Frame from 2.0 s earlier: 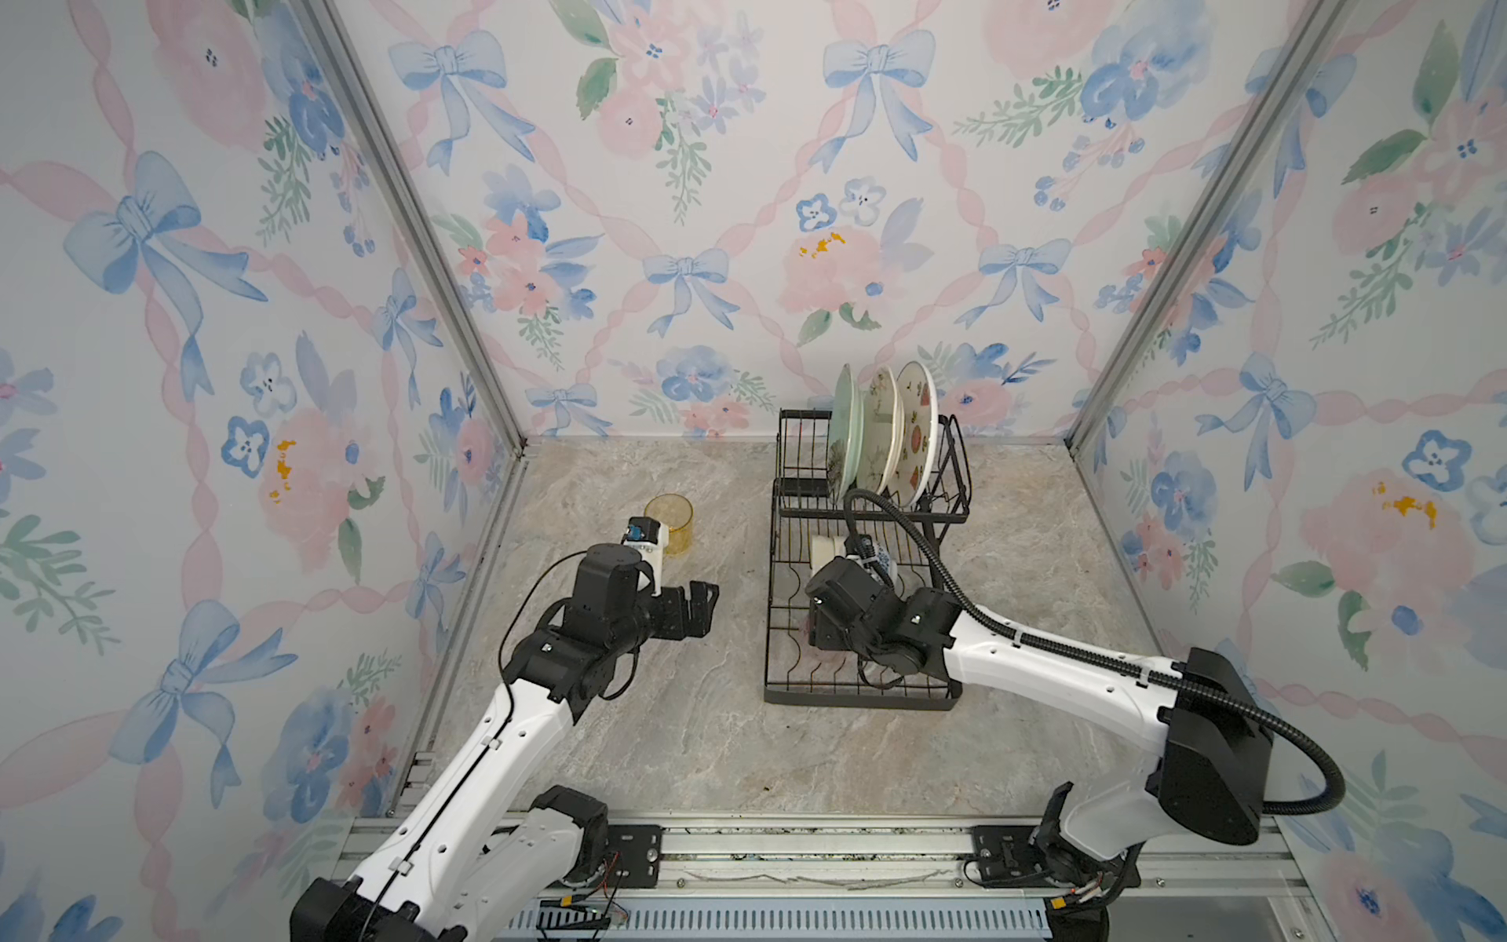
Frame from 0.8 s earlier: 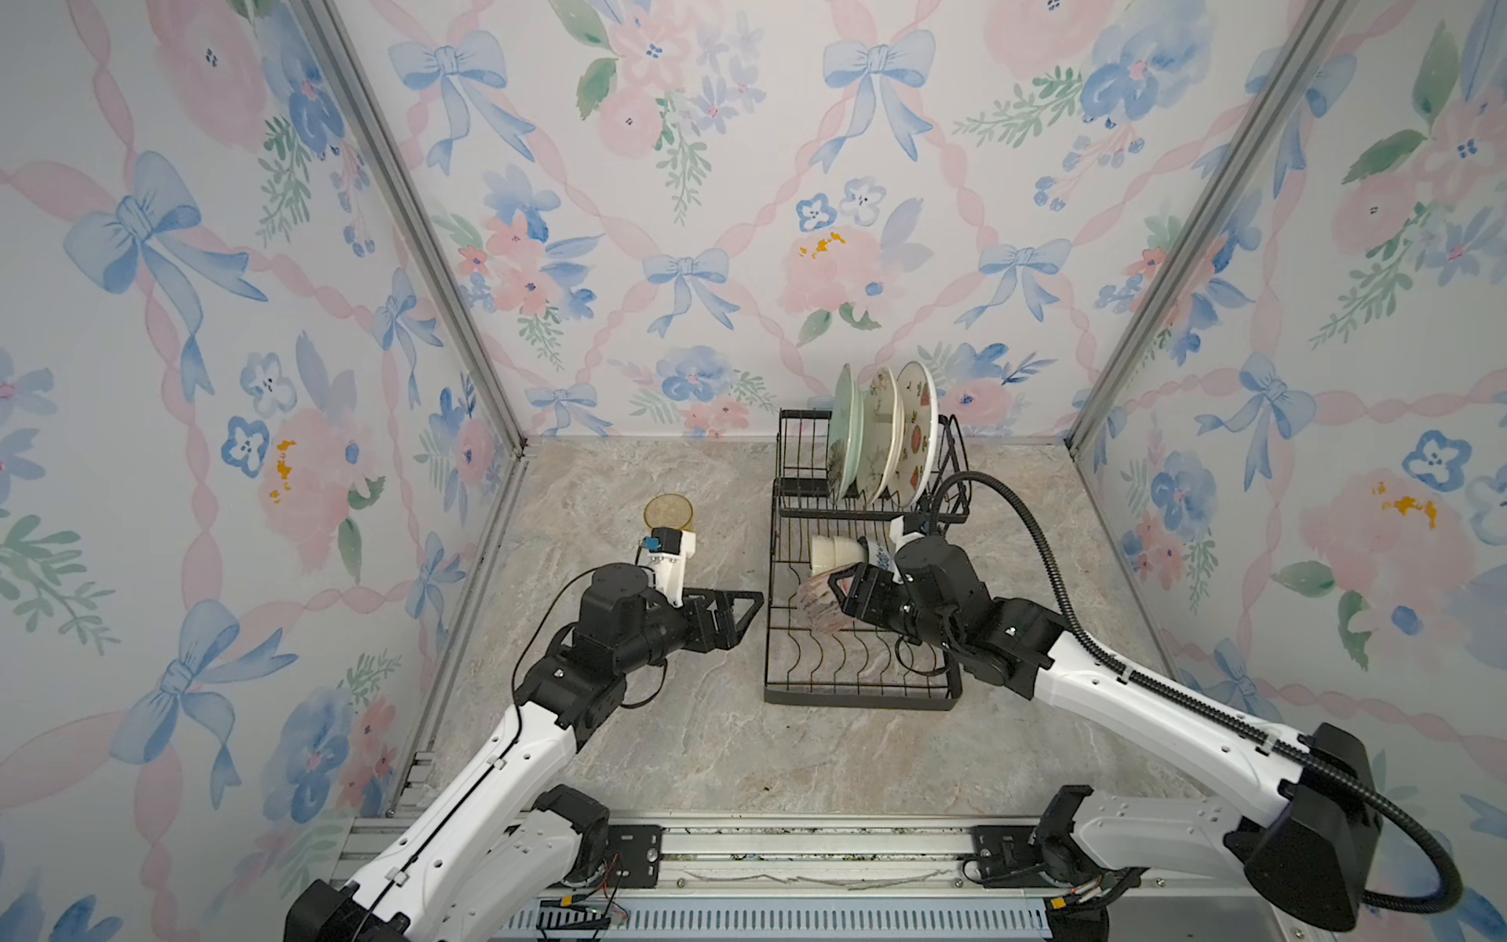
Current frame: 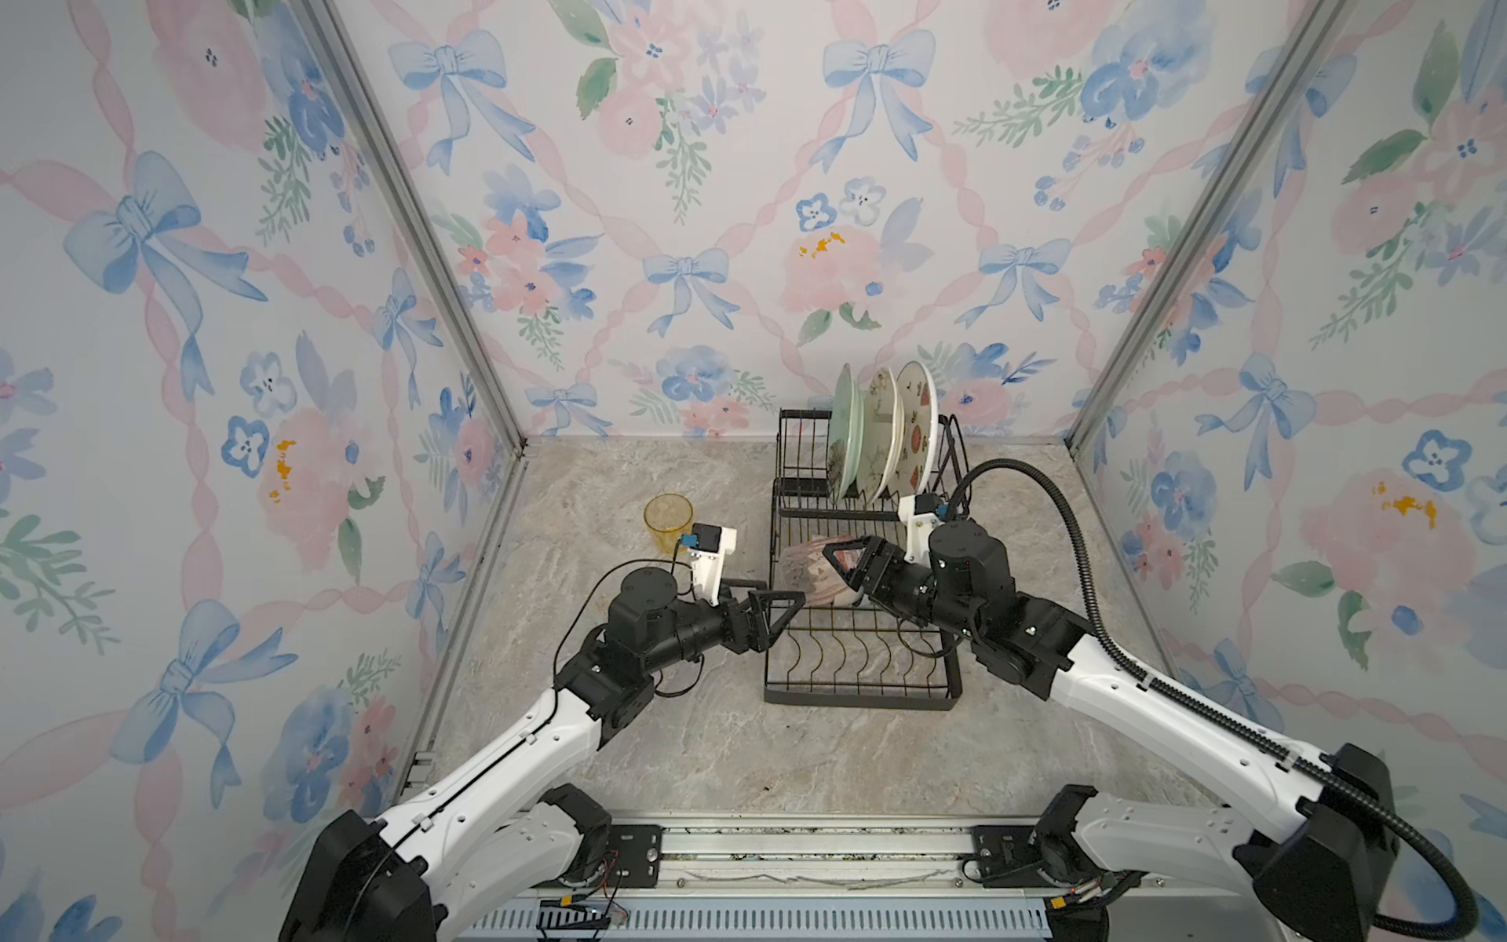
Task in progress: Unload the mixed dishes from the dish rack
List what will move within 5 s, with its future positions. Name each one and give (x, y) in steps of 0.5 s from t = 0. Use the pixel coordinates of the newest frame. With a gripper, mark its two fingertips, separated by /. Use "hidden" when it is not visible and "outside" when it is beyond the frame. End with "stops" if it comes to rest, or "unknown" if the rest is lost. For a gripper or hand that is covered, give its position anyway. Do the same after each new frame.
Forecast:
pink translucent cup: (808, 570) (808, 568) (810, 563) (813, 558) (822, 551) (820, 545) (809, 544) (794, 556) (738, 546) (685, 535) hidden
robot's left gripper: (767, 587)/(802, 599) (782, 575)/(814, 587) (803, 563)/(825, 573) (821, 565)/(838, 574) (830, 571)/(839, 576) (835, 574)/(838, 576) (827, 564)/(829, 565) (812, 575)/(814, 576) (758, 581)/(761, 582) (690, 550)/(693, 550) (617, 532)/(620, 531)
robot's right gripper: (828, 548)/(853, 566) (830, 547)/(853, 566) (837, 548)/(857, 568) (841, 542)/(858, 563) (847, 534)/(862, 556) (846, 530)/(860, 553) (839, 551)/(861, 576) (853, 555)/(883, 583) (888, 586)/(926, 607) (895, 603)/(940, 618) (897, 619)/(944, 629)

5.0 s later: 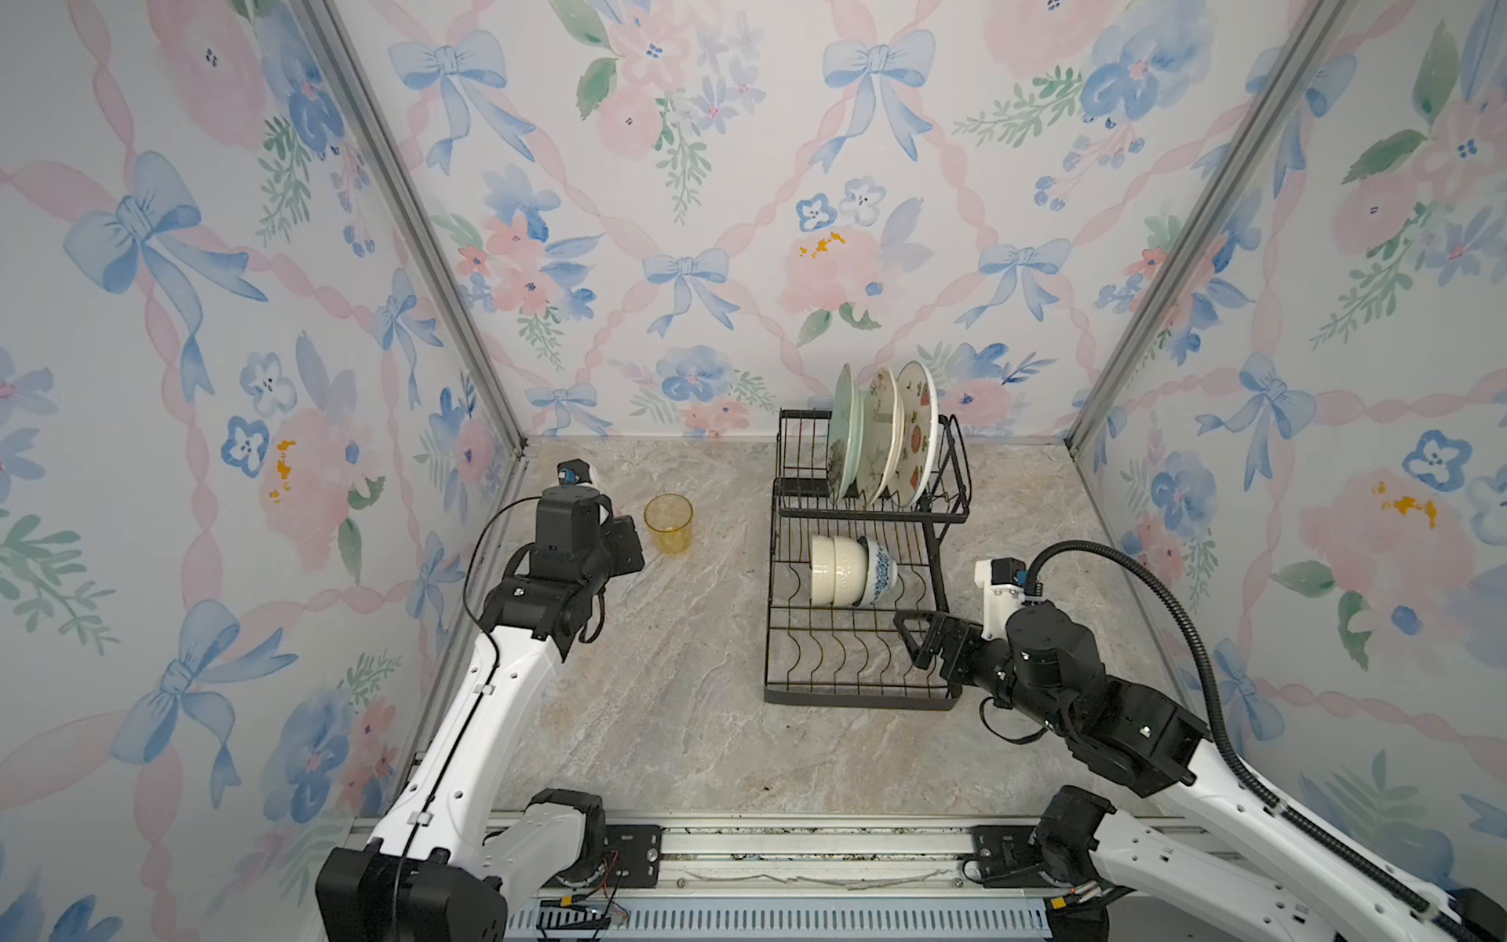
robot's left gripper: (619, 531)/(622, 531) (580, 509)/(584, 508) (592, 512)/(595, 511) (611, 529)/(613, 528) (597, 518)/(628, 510) (580, 498)/(636, 486) (598, 514)/(660, 503) (619, 564)/(682, 559) (636, 595)/(694, 594) (656, 591)/(711, 593) (656, 600)/(711, 603)
robot's right gripper: (897, 618)/(944, 628) (914, 628)/(958, 636) (928, 640)/(974, 648) (931, 648)/(979, 657) (932, 651)/(981, 659) (934, 658)/(983, 666) (910, 659)/(961, 666) (870, 634)/(924, 636) (850, 614)/(906, 614) (854, 597)/(906, 596) (852, 598)/(896, 598)

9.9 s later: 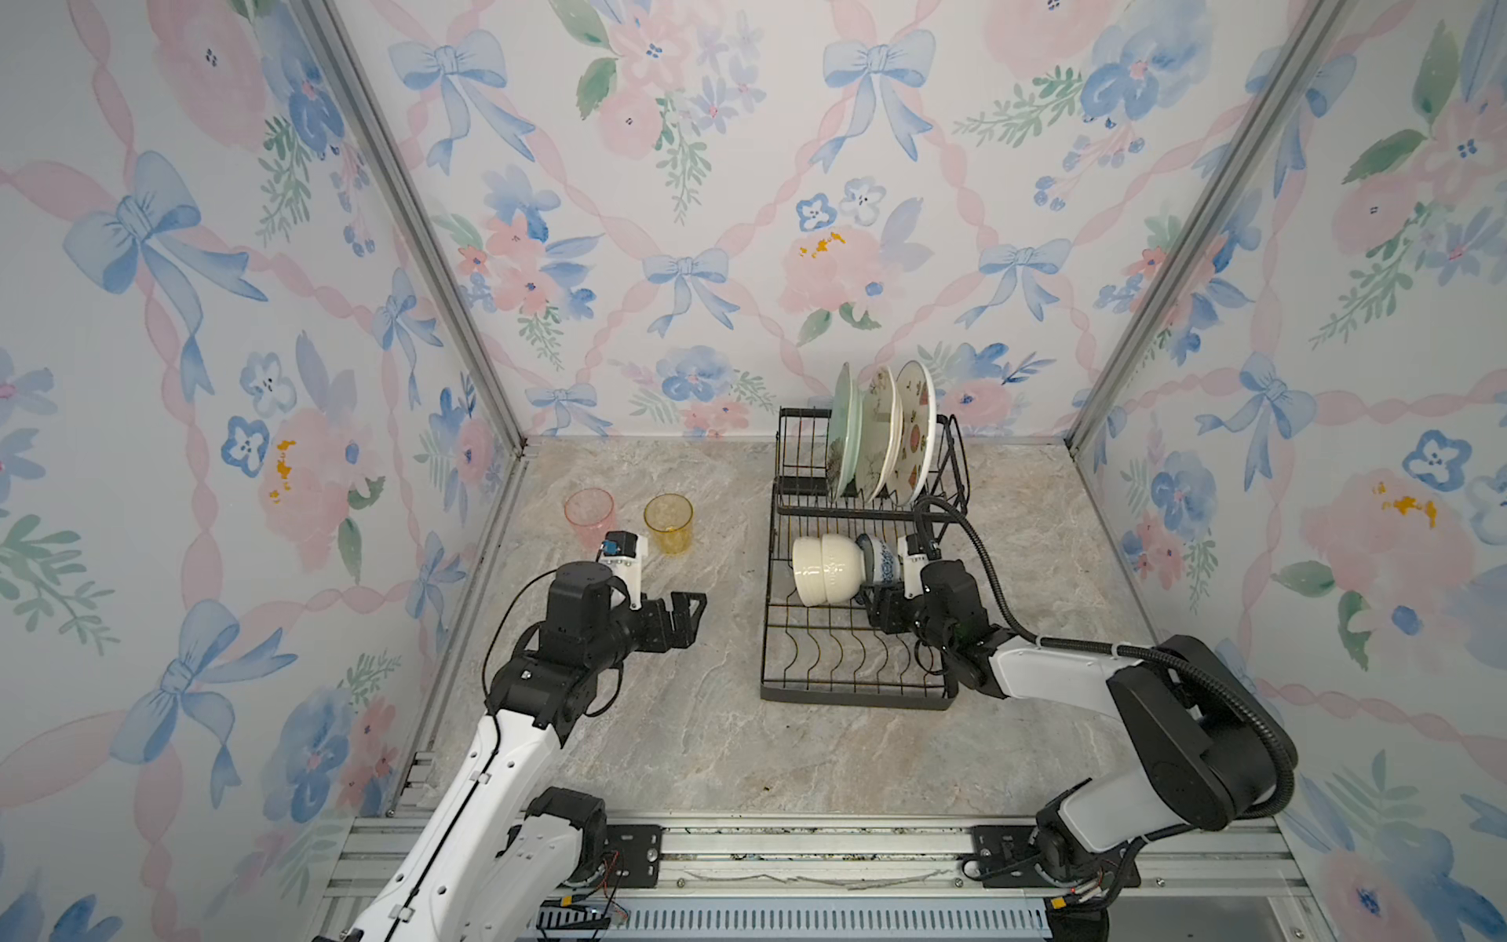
blue patterned bowl: (878, 565) (881, 565) (882, 564) (883, 560) (883, 553) (889, 544) (900, 537) stops
robot's right gripper: (862, 587)/(896, 585) (865, 586)/(898, 583) (874, 579)/(905, 577) (872, 581)/(905, 578) (883, 580)/(904, 578) (899, 581)/(909, 581) (903, 582)/(921, 583) (894, 568)/(934, 572) (895, 567)/(927, 574) (844, 582)/(890, 583) (830, 585)/(876, 580)

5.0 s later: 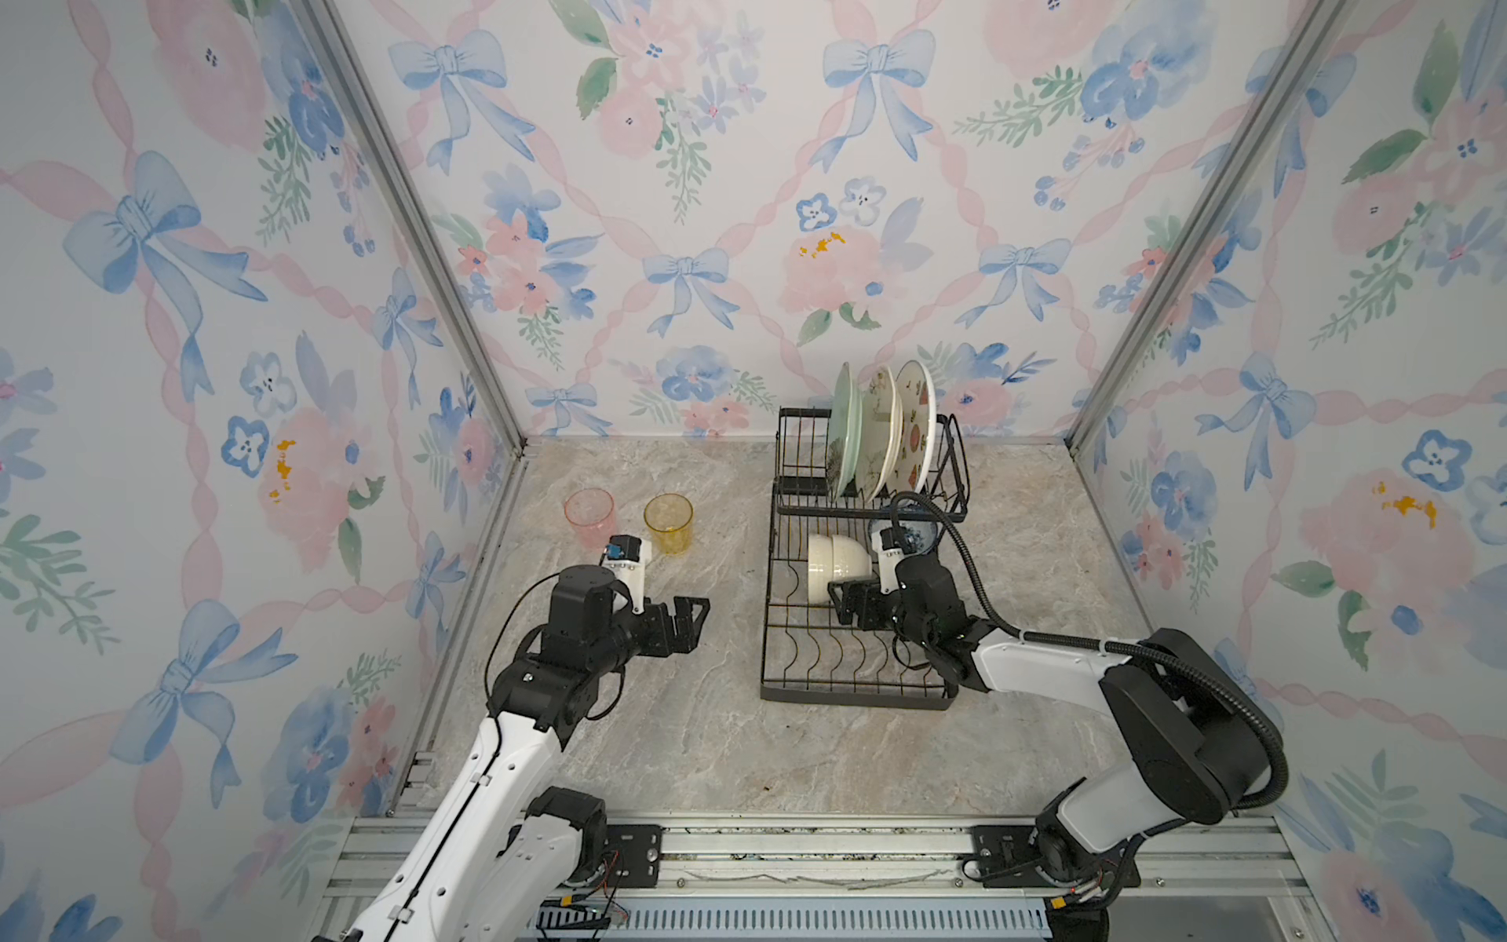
cream bowl: (850, 570) (855, 568) (868, 564) (887, 569) (891, 579) (872, 589) (866, 591) (860, 592) stops
robot's left gripper: (652, 604)/(707, 605) (652, 604)/(707, 605) (652, 604)/(707, 605) (658, 599)/(712, 600) (724, 611)/(777, 620) (769, 598)/(821, 606) (794, 596)/(841, 602) (814, 590)/(844, 595) (821, 589)/(844, 592) (825, 588)/(832, 589) (826, 589)/(828, 590)
robot's right gripper: (830, 585)/(876, 580) (833, 579)/(869, 574) (846, 575)/(884, 571) (869, 583)/(907, 581) (875, 592)/(910, 591) (866, 605)/(898, 604) (857, 612)/(886, 610) stops

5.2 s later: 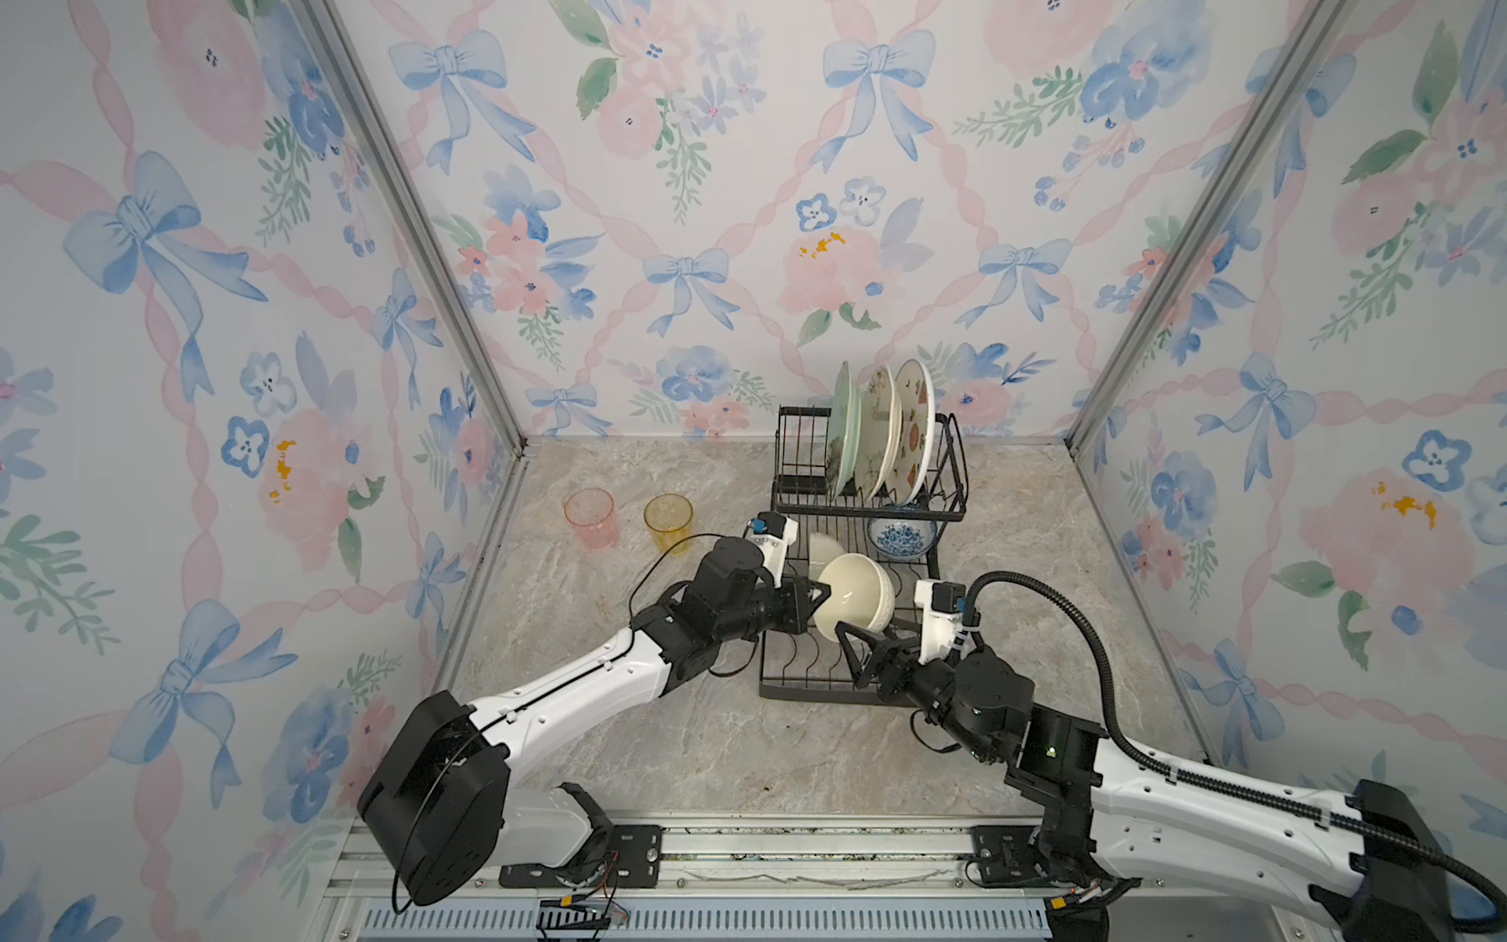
cream bowl: (852, 596) (829, 591) (724, 582) (652, 571) (632, 567) stops
robot's left gripper: (825, 592)/(827, 592) (799, 586)/(802, 586) (701, 570)/(703, 570) (612, 593)/(615, 592) (605, 586)/(607, 585) (596, 584)/(598, 583) (570, 586)/(623, 565) (602, 564)/(662, 550) (650, 581)/(709, 574) stops
robot's right gripper: (838, 627)/(877, 619) (835, 623)/(884, 607) (861, 615)/(914, 603) (873, 626)/(928, 615) (910, 635)/(962, 625) (903, 644)/(957, 635) (896, 647)/(950, 637) (850, 628)/(905, 615) (804, 609)/(855, 595) (797, 581)/(850, 573) (799, 566)/(851, 562)

